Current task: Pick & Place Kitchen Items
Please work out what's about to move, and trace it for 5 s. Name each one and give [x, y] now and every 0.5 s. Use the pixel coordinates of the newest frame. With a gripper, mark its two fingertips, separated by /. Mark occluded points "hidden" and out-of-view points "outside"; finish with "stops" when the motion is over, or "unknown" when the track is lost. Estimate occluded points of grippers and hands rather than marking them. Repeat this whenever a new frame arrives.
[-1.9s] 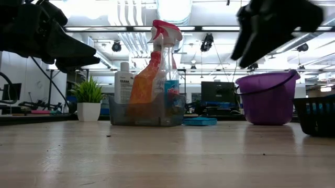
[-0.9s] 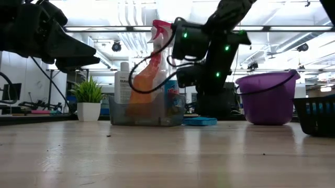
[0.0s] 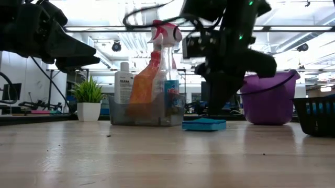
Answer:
blue sponge: [204, 124] [204, 124] [204, 124] [204, 114] [203, 103] [202, 76] [213, 119] [217, 133] [217, 134] [219, 132] [214, 113]
robot's right gripper: [213, 115]/[213, 115] [215, 104]/[212, 103] [210, 119]/[204, 109] [209, 127]/[208, 120] [213, 118]/[213, 118] [209, 47]/[209, 47] [229, 34]/[229, 34] [226, 58]/[226, 58] [230, 94]/[210, 93] [237, 156]/[210, 137] [225, 130]/[225, 130]

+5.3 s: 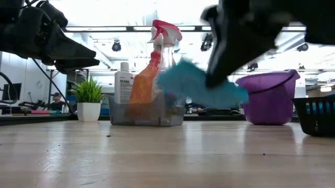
blue sponge: [203, 85] [227, 32] [282, 18] [312, 50] [327, 92] [328, 93] [327, 83] [315, 54] hidden [305, 5] [316, 50]
robot's left gripper: [99, 62]/[95, 55] [99, 62]/[96, 55] [99, 62]/[96, 55] [99, 63]/[96, 55] [99, 63]/[96, 55] [99, 63]/[96, 55] [99, 63]/[96, 55] [99, 62]/[96, 55] [99, 61]/[96, 51] [86, 32]/[70, 15] [84, 38]/[69, 22]
robot's right gripper: [211, 90]/[211, 90] [231, 39]/[231, 39] outside [334, 48]/[333, 48] outside outside outside outside/[324, 42] outside outside outside/[317, 43]

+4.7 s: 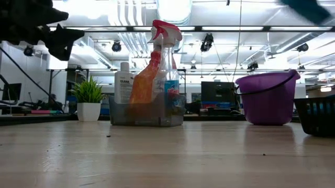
blue sponge: [305, 5] [323, 79] [327, 90] [319, 62] [319, 77] [319, 93] [319, 80] [319, 66] [312, 48] [299, 26] [260, 14]
robot's left gripper: [84, 33]/[68, 17] [84, 38]/[70, 22] [84, 37]/[70, 22] [84, 41]/[69, 26] [83, 44]/[69, 29] [84, 44]/[70, 30] [84, 44]/[71, 30] [84, 44]/[70, 30] [84, 46]/[70, 33] stops
robot's right gripper: outside outside/[326, 61] outside outside/[327, 50] outside/[326, 68] outside/[332, 95] outside outside/[322, 64] outside/[322, 39] [311, 22]/[305, 24] outside

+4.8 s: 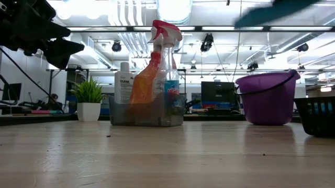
blue sponge: [277, 10] [234, 20] [215, 80] [218, 113] [204, 12] [221, 64] [215, 118] [217, 127] [218, 127] [232, 117] [257, 60]
robot's left gripper: [83, 47]/[70, 34] [83, 48]/[70, 34] [83, 50]/[69, 37] [83, 52]/[69, 40] stops
robot's right gripper: [278, 7]/[278, 7] [243, 2]/[239, 9] [208, 79]/[207, 66] [263, 85]/[206, 103] outside [243, 6]/[224, 23] [234, 59]/[219, 62] [224, 137]/[212, 119] [223, 145]/[218, 131] [232, 118]/[231, 118] [252, 49]/[252, 49]

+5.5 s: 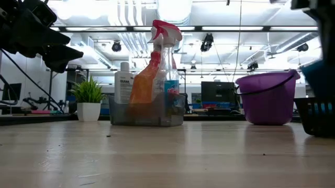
blue sponge: [322, 84] [329, 102] stops
robot's left gripper: [82, 54]/[69, 42] [83, 54]/[69, 41] [82, 54]/[69, 41] [70, 33]/[47, 16] [62, 26]/[38, 9] [65, 33]/[43, 17] [69, 35]/[49, 20] [82, 46]/[69, 34] [86, 51]/[76, 40] [85, 60]/[73, 49] [85, 60]/[74, 49]
robot's right gripper: [328, 56]/[328, 56] outside [331, 34]/[297, 39] outside outside outside outside [286, 24]/[268, 35] [275, 36]/[261, 45] [275, 37]/[261, 46] [275, 39]/[261, 48]

